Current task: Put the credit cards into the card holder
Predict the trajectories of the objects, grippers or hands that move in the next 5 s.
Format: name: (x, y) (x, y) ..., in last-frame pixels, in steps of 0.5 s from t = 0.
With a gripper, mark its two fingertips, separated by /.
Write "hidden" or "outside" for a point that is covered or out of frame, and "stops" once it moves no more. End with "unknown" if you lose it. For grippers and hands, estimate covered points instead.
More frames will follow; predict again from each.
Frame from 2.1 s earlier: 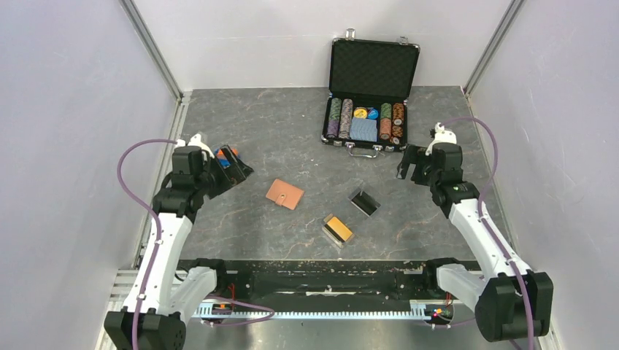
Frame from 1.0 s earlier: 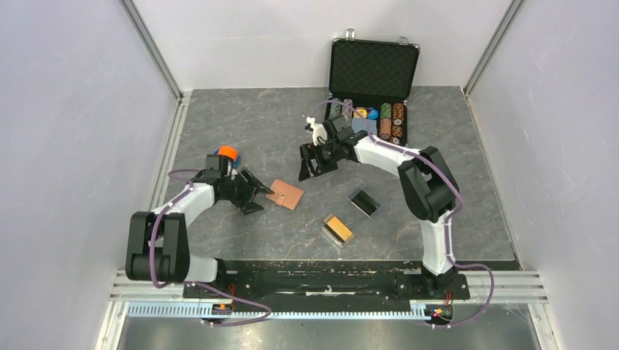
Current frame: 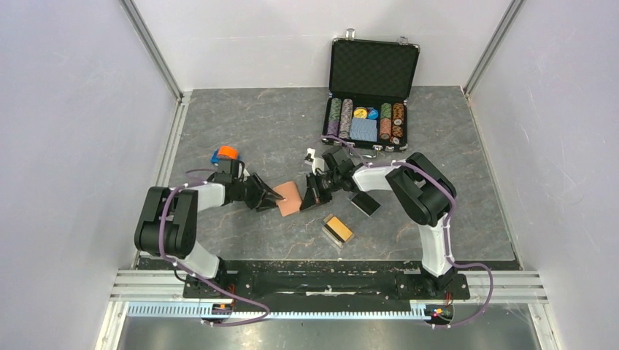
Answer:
tan leather card holder: (288, 198) (293, 193) (297, 196) (299, 193) (306, 193) (313, 194) (317, 198) (318, 197) (315, 193) (316, 184) (316, 184)
robot's left gripper: (277, 204)/(282, 198) (273, 201)/(280, 191) (282, 212)/(289, 205) (291, 204)/(296, 198) (282, 201)/(296, 192) (298, 193)/(312, 187) (305, 197)/(314, 195) (307, 199)/(310, 198) (295, 208)/(303, 206) (291, 206)/(306, 200) (298, 195)/(308, 190)
robot's right gripper: (302, 209)/(302, 209) (307, 206)/(310, 205) (307, 201)/(319, 197) (308, 195)/(308, 195) (316, 193)/(316, 193) (321, 195)/(321, 195) (322, 198)/(322, 198) (323, 198)/(323, 198) (323, 193)/(323, 193) (324, 185)/(324, 185) (324, 185)/(324, 185)

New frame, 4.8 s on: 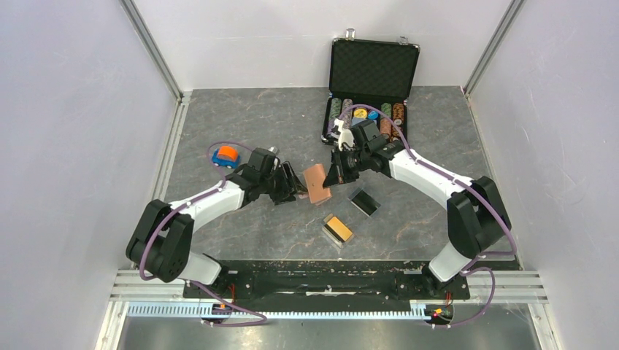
tan leather card holder: (316, 184) (314, 185) (305, 187) (300, 187) (302, 180) (313, 186) (323, 197) (328, 194) (331, 199) (321, 200) (319, 195)
robot's left gripper: (296, 198)/(308, 191) (303, 196)/(308, 193) (304, 193)/(304, 193) (295, 176)/(295, 176) (291, 166)/(291, 166) (304, 176)/(304, 176) (318, 189)/(318, 189) (321, 183)/(321, 183) (316, 178)/(316, 178) (310, 174)/(310, 174) (312, 167)/(312, 167)
robot's right gripper: (325, 185)/(325, 185) (323, 185)/(323, 185) (323, 189)/(329, 189) (322, 181)/(339, 178) (319, 167)/(334, 158) (319, 164)/(328, 148) (315, 175)/(313, 157) (317, 186)/(311, 170) (318, 190)/(314, 176) (319, 192)/(316, 179) (317, 192)/(318, 186)

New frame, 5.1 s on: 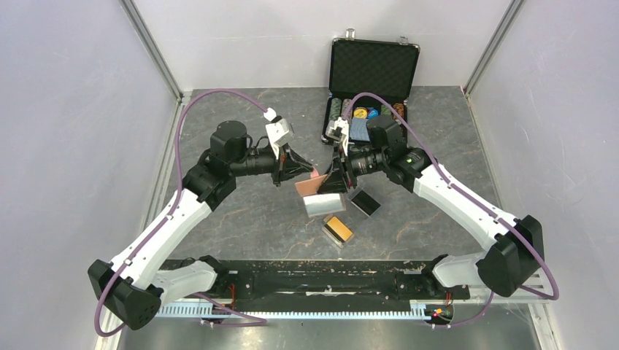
tan leather card holder: (320, 194) (333, 180) (346, 163) (345, 165) (345, 167) (345, 169) (346, 172) (347, 174) stops
robot's left gripper: (313, 167)/(313, 167) (303, 147)/(318, 167) (301, 161)/(317, 167) (318, 182)/(328, 181) (323, 180)/(332, 179) (328, 178)/(334, 177) (328, 181)/(337, 182) (328, 188)/(339, 191) stops
robot's right gripper: (317, 190)/(318, 186) (326, 173)/(326, 173) (344, 151)/(344, 151) (343, 156)/(343, 156) (342, 158)/(342, 158) (343, 158)/(343, 158) (344, 162)/(344, 162) (344, 165)/(344, 165) stops

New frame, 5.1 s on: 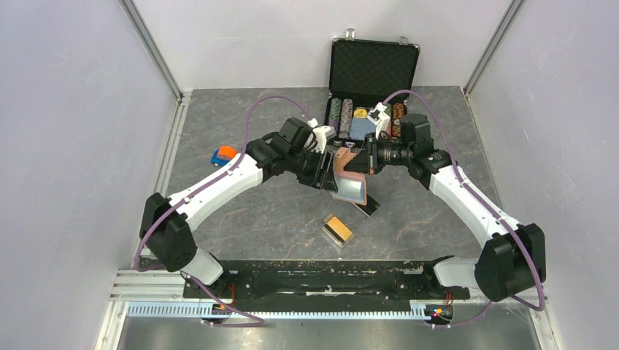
tan leather card holder: (349, 176) (349, 176) (348, 176) (348, 175) (348, 174) (347, 175) (346, 176) (345, 177) (344, 178) (341, 179) (336, 187)
robot's left gripper: (326, 186)/(337, 190) (329, 185)/(337, 187) (333, 185)/(339, 187) (334, 180)/(340, 180) (334, 173)/(341, 172) (336, 166)/(342, 165) (339, 170)/(341, 171) (328, 173)/(335, 175) (329, 171)/(340, 176) (339, 170)/(339, 170) (333, 180)/(333, 180)
robot's right gripper: (345, 167)/(345, 167) (345, 167)/(345, 167) (345, 168)/(345, 168) (346, 167)/(346, 167) (346, 164)/(346, 164) (345, 166)/(345, 166) (343, 165)/(343, 165) (343, 167)/(343, 167) (342, 167)/(342, 167) (342, 165)/(342, 165) (350, 162)/(362, 160)

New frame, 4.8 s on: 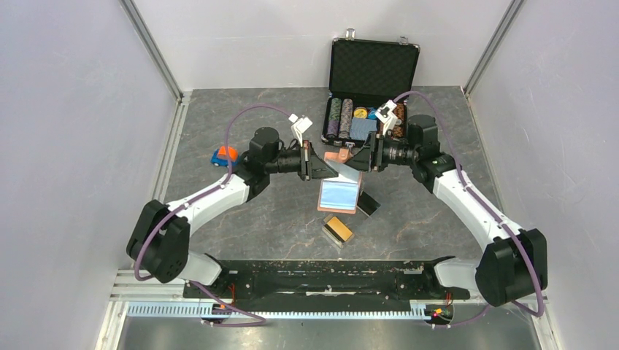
tan leather card holder: (340, 182) (328, 197) (330, 209) (332, 208) (360, 178) (372, 171) (368, 170) (365, 169) (361, 198) (363, 215) (364, 219)
clear tray with gold and black credit cards: (351, 217) (351, 217) (351, 217) (351, 217) (351, 217) (351, 216) (347, 211) (319, 209) (301, 206) stops
robot's left gripper: (338, 174)/(338, 174) (329, 189)/(329, 189) (332, 200)/(332, 200) (327, 194)/(333, 196) (320, 200)/(329, 202) (329, 213)/(335, 215) (325, 214)/(325, 214) (297, 215)/(297, 215) (280, 214)/(280, 214) (279, 211)/(279, 211) (283, 209)/(283, 209)
robot's right gripper: (344, 164)/(350, 163) (349, 172)/(361, 168) (337, 197)/(341, 190) (339, 196)/(339, 196) (372, 166)/(372, 166) (379, 164)/(379, 164) (376, 163)/(376, 163) (371, 157)/(371, 157) (368, 193)/(368, 193) (371, 212)/(377, 217) (384, 201)/(407, 209)

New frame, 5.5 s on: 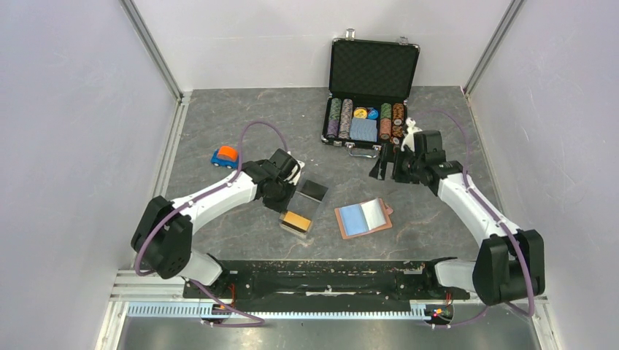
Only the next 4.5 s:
clear tray with gold and black credit cards: (305, 208) (305, 208) (305, 208) (301, 206) (300, 207) (296, 211) (292, 210) stops
robot's left gripper: (285, 212)/(285, 212) (279, 201)/(294, 209) (276, 194)/(294, 197) (279, 196)/(295, 197) (283, 204)/(296, 203) (290, 209)/(300, 208) (297, 201)/(307, 199) (299, 214)/(304, 213) (305, 212)/(305, 212) (305, 211)/(305, 211)
robot's right gripper: (370, 174)/(393, 176) (326, 174)/(345, 168) (311, 182)/(323, 175) (321, 184)/(322, 184) (324, 202)/(332, 201) (316, 211)/(325, 211) (314, 213)/(323, 213) (320, 207)/(324, 207) stops

